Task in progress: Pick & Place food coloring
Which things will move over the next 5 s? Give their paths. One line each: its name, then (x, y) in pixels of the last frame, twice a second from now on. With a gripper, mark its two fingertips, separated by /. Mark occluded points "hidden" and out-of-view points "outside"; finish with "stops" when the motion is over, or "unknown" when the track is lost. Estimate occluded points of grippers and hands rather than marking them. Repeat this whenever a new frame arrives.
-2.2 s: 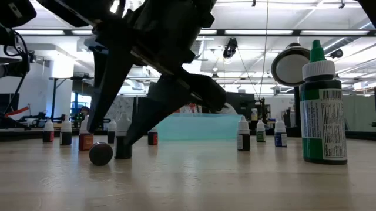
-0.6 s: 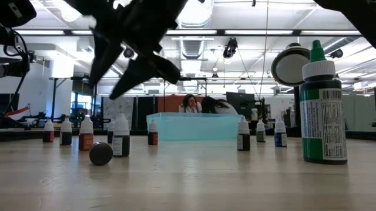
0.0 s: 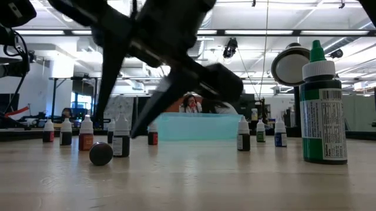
small red-label food coloring bottle: (101, 153) (101, 153) (106, 152) (94, 154) (102, 152) (123, 155) (143, 159) (148, 160) (150, 161) stops
robot's right gripper: (101, 124)/(131, 136) (86, 127)/(115, 139) (99, 148)/(127, 157) (86, 146)/(111, 151) (88, 168)/(115, 174) (117, 182)/(138, 186) (148, 172)/(160, 173) (151, 167)/(177, 173) (130, 159)/(163, 164) (109, 162)/(143, 166) (123, 169)/(156, 172)

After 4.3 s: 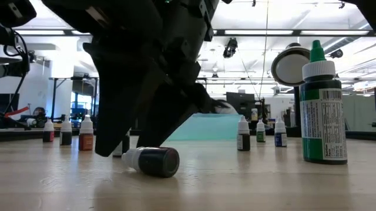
small red-label food coloring bottle: (152, 161) (153, 161) (154, 161) (157, 161) (163, 158) (172, 151) (172, 158) (172, 164) (139, 162) (170, 136) (176, 128)
small dark-blue-label food coloring bottle: (121, 136) (121, 136) (121, 136) (121, 136) (121, 136) (121, 136) (121, 136) (121, 136) (121, 136) (131, 142) (154, 142)
robot's right gripper: (106, 155)/(139, 159) (121, 171)/(156, 173) (128, 173)/(159, 175) (147, 186)/(166, 186) (160, 192)/(173, 194) (156, 178)/(175, 183) (149, 170)/(177, 176) (155, 170)/(181, 176) (144, 163)/(156, 166) (166, 108)/(172, 110) (168, 114)/(174, 116)

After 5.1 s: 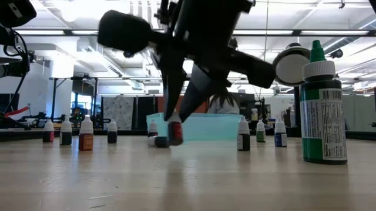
small red-label food coloring bottle: (175, 128) (172, 131) (168, 134) (165, 135) stops
small dark-blue-label food coloring bottle: (159, 142) (163, 141) (167, 140) (172, 140) (174, 140) (173, 140) (174, 140) (180, 140) (187, 141) stops
robot's right gripper: (169, 118)/(176, 119) (165, 124)/(174, 125) (163, 136)/(179, 136) (153, 105)/(173, 107) (161, 99)/(163, 97) (189, 130)/(179, 126) (170, 132)/(163, 128) (178, 145)/(171, 142) (167, 131)/(164, 129) (174, 133)/(172, 132) (180, 139)/(178, 138)

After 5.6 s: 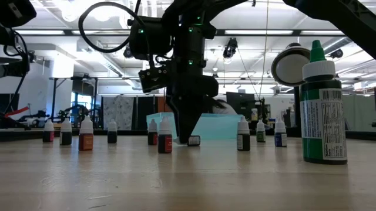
small dark-blue-label food coloring bottle: (187, 141) (189, 141) (190, 130) (192, 120) (192, 119) (193, 124) (194, 128) (195, 129) stops
robot's right gripper: (183, 142)/(181, 141) (184, 145)/(182, 144) (167, 123)/(169, 123) (183, 108)/(188, 108) (190, 114)/(195, 116) (187, 124)/(193, 125) (187, 125)/(193, 126) (188, 127)/(194, 128) stops

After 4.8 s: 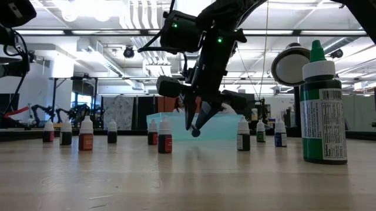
small dark-blue-label food coloring bottle: (195, 131) (195, 133) (196, 136) stops
robot's right gripper: (188, 129)/(194, 130) (188, 130)/(196, 132) (190, 136)/(198, 138) (186, 137)/(197, 140) (185, 133)/(193, 135) (193, 137)/(203, 139) (197, 134)/(205, 135) (189, 113)/(193, 115) (199, 130)/(206, 132) (197, 137)/(204, 138) (196, 140)/(202, 141)

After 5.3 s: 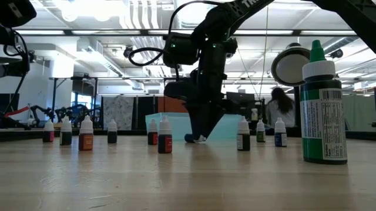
small dark-blue-label food coloring bottle: (195, 138) (203, 139) (234, 125) (272, 107) (313, 106) (358, 110) (357, 116) (357, 123) (356, 128) (357, 131) (358, 133)
robot's right gripper: (196, 140)/(201, 141) (202, 142)/(204, 143) (259, 114)/(263, 114) (279, 101)/(281, 101) (336, 103)/(339, 103) (369, 97)/(373, 98) (374, 112)/outside (372, 115)/(375, 116) (366, 120)/(370, 120) (367, 122)/(371, 122) (369, 126)/(373, 126)

